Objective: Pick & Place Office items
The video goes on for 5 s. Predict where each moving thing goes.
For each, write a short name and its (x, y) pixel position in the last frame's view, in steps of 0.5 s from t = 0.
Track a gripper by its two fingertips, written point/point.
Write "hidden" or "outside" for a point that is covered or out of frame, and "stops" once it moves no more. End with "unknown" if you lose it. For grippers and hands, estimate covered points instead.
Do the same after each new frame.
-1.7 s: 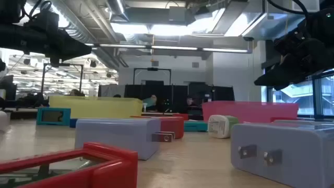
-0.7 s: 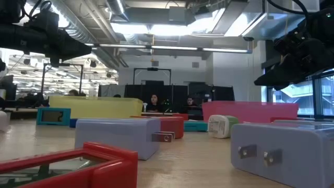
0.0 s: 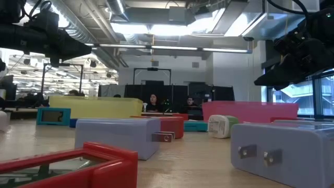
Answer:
robot's right gripper: (258, 81)/(255, 84) (258, 81)/(255, 84) (258, 81)/(255, 84) (258, 81)/(255, 84) (258, 81)/(255, 84) (258, 81)/(255, 84) (258, 81)/(255, 84) (258, 81)/(255, 84) (258, 81)/(255, 84) (257, 78)/(255, 84) (252, 77)/(252, 82)

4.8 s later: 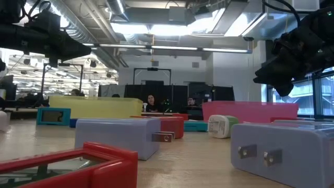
red digital timer: (285, 123) (285, 123) (285, 123) (285, 123) (285, 123) (285, 123) (285, 123) (285, 123) (285, 123) (285, 114) (241, 79)
robot's left gripper: (90, 53)/(91, 51) (89, 52)/(90, 50) (89, 52)/(92, 47) (87, 54)/(91, 49) (84, 56)/(89, 52) stops
robot's right gripper: (255, 75)/(254, 81) (249, 71)/(249, 77) (245, 46)/(244, 60) (251, 54)/(251, 62) (259, 67)/(251, 75) (289, 93)/(273, 93) (296, 112)/(278, 110) (301, 124)/(277, 122) (291, 124)/(275, 122) (283, 112)/(271, 109) (237, 77)/(234, 75)

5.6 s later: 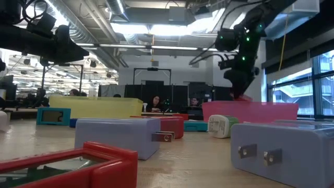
red wall charger: (180, 117) (180, 117) (180, 117) (180, 117) (180, 117) (180, 117) (180, 117) (183, 117) (185, 116) (187, 113) (202, 83)
robot's right gripper: (236, 99)/(241, 97) (245, 114)/(252, 111) (240, 113)/(249, 109) (214, 83)/(224, 84) (180, 76)/(186, 78) (170, 88)/(186, 94) (167, 107)/(185, 111) (174, 120)/(193, 118) (174, 120)/(188, 119) (174, 112)/(184, 111) (194, 77)/(201, 74)

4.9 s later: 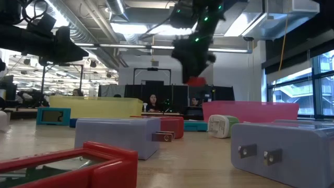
red wall charger: (196, 81) (230, 87) (241, 99) hidden hidden hidden hidden hidden hidden hidden hidden
teal digital timer: (53, 116) (53, 116) (53, 116) (53, 116) (53, 116) (53, 116) (53, 116) (53, 116) (53, 116) (53, 116) (62, 105)
robot's left gripper: (83, 59)/(88, 55) (83, 60)/(88, 54) (83, 60)/(88, 54) (83, 60)/(88, 54) (83, 60)/(88, 54) (85, 52)/(90, 47) (94, 54)/(97, 46) (89, 76)/(84, 66) (69, 104)/(57, 99) (58, 122)/(42, 124) (47, 122)/(43, 122)
robot's right gripper: (187, 81)/(194, 79) (221, 91)/(227, 87) (228, 104)/(236, 100) (227, 113)/(236, 110) (224, 113)/(233, 110) (222, 111)/(233, 107) (221, 80)/(232, 80) stops

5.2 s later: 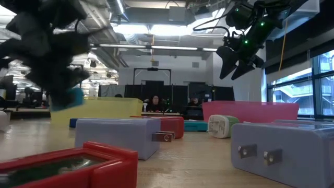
teal digital timer: (66, 99) (124, 63) (118, 81) (113, 98) (108, 113) stops
dark blue digital timer: (83, 123) (83, 123) (83, 123) (83, 123) (83, 123) (83, 123) (83, 123) (83, 123) (83, 123) (86, 123) (102, 122)
robot's left gripper: (74, 105)/(69, 105) (127, 67)/(128, 68) (122, 99)/(123, 100) (112, 113)/(113, 113) (111, 112)/(113, 113) (124, 89)/(127, 89) (132, 83)/(130, 78) (111, 98)/(100, 93) (101, 121)/(87, 122) (99, 130)/(85, 133) (112, 121)/(104, 124)

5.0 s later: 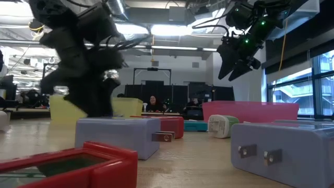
dark blue digital timer: (102, 122) (153, 68) (143, 68) (124, 85) (104, 95) hidden hidden hidden hidden hidden hidden
robot's left gripper: (112, 121)/(104, 124) (152, 70)/(154, 74) (142, 69)/(148, 71) (121, 89)/(127, 91) (101, 99)/(107, 102) (95, 105)/(101, 107) (95, 105)/(101, 107) (94, 104)/(101, 107) (109, 100)/(116, 100) (126, 94)/(130, 92) (124, 95)/(124, 96)

